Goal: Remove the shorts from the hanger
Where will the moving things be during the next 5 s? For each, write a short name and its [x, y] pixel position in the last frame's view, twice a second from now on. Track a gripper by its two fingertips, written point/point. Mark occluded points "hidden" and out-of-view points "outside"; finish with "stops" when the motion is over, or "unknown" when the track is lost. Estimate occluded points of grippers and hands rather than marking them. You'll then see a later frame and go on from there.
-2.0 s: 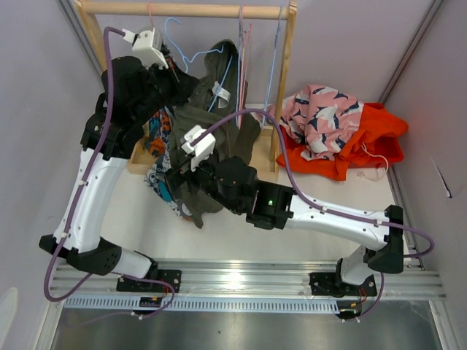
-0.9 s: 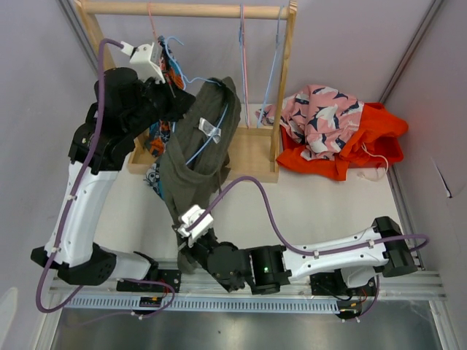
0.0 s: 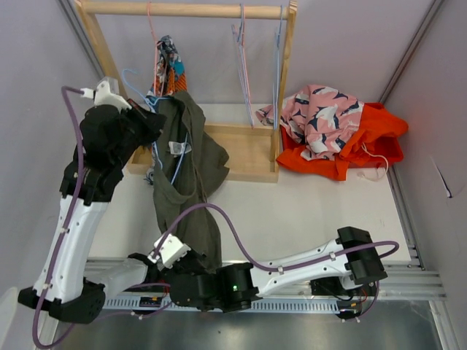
olive green shorts: [187, 171] [179, 164] [184, 167] [199, 168] [224, 178] [276, 169] [303, 161] [339, 118] [347, 110] [335, 125] [335, 126]
blue wire hanger: [168, 131] [168, 128] [166, 125] [166, 141] [164, 168] [186, 174] [193, 181] [182, 184] [180, 173] [187, 119] [201, 78]
robot's left gripper: [164, 116]/[164, 116] [164, 112]/[164, 112] [169, 97]/[169, 97] [172, 107]/[172, 107] [166, 152]/[166, 152] [184, 158]/[184, 158] [192, 173]/[192, 173] [179, 175]/[179, 175] [179, 166]/[179, 166] [188, 110]/[188, 110] [194, 44]/[194, 44]
robot's right gripper: [173, 241]/[173, 240] [149, 205]/[150, 205] [159, 232]/[159, 232] [183, 216]/[183, 216] [236, 179]/[237, 179] [320, 137]/[321, 137] [299, 139]/[300, 139] [391, 40]/[392, 40] [382, 26]/[383, 26] [334, 110]/[356, 120] [324, 138]/[346, 147]

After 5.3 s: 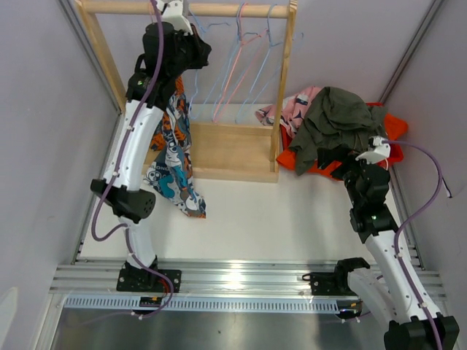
teal and orange patterned shorts: [173, 137] [173, 137] [173, 137] [173, 137] [172, 130] [170, 118] [167, 123] [166, 123] [164, 135] [178, 166] [196, 183]
pink wire hanger: [163, 67] [163, 67] [163, 67] [163, 67] [161, 65] [153, 64] [146, 69] [145, 75] [141, 92] [148, 125] [148, 137]
robot's left gripper: [210, 48]/[210, 48] [201, 58]/[219, 57] [140, 49]/[165, 46] [160, 72]/[180, 69] [167, 70]/[167, 70] [155, 52]/[155, 52] [149, 66]/[149, 66] [146, 72]/[146, 72] [142, 85]/[142, 85] [156, 115]/[156, 115] [154, 141]/[154, 141]
robot's right gripper: [320, 148]/[343, 156] [309, 155]/[332, 160] [306, 162]/[329, 167] [310, 167]/[333, 173] [310, 169]/[334, 174] [295, 157]/[319, 157] [176, 165]/[200, 141] [123, 163]/[140, 147] [146, 235]/[146, 235] [159, 212]/[159, 211] [198, 151]/[198, 151]

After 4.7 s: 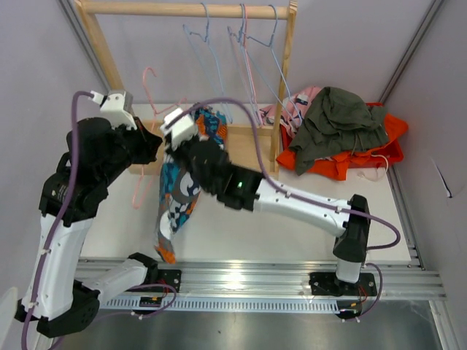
teal and orange patterned shorts: [187, 175] [206, 191] [303, 143] [347, 113] [341, 122] [336, 130] stops
pink wire hanger: [153, 142] [142, 131] [148, 138] [155, 140] [161, 139] [162, 94] [176, 62] [184, 61] stops
robot's left gripper: [161, 140]/[161, 140] [144, 129]/[144, 129] [146, 137]/[146, 137] [158, 139]/[158, 139] [165, 140]/[165, 140] [166, 102]/[166, 102] [175, 47]/[175, 47] [184, 79]/[192, 78] [152, 143]/[180, 140] [142, 180]/[168, 178] [133, 188]/[160, 185]
robot's right gripper: [171, 137]/[171, 136] [214, 203]/[214, 203] [327, 99]/[327, 99] outside [405, 2]/[405, 2] [333, 112]/[354, 122] [343, 131]/[365, 140] [331, 156]/[353, 162] [324, 163]/[347, 166] [327, 179]/[349, 184] [341, 182]/[368, 187]

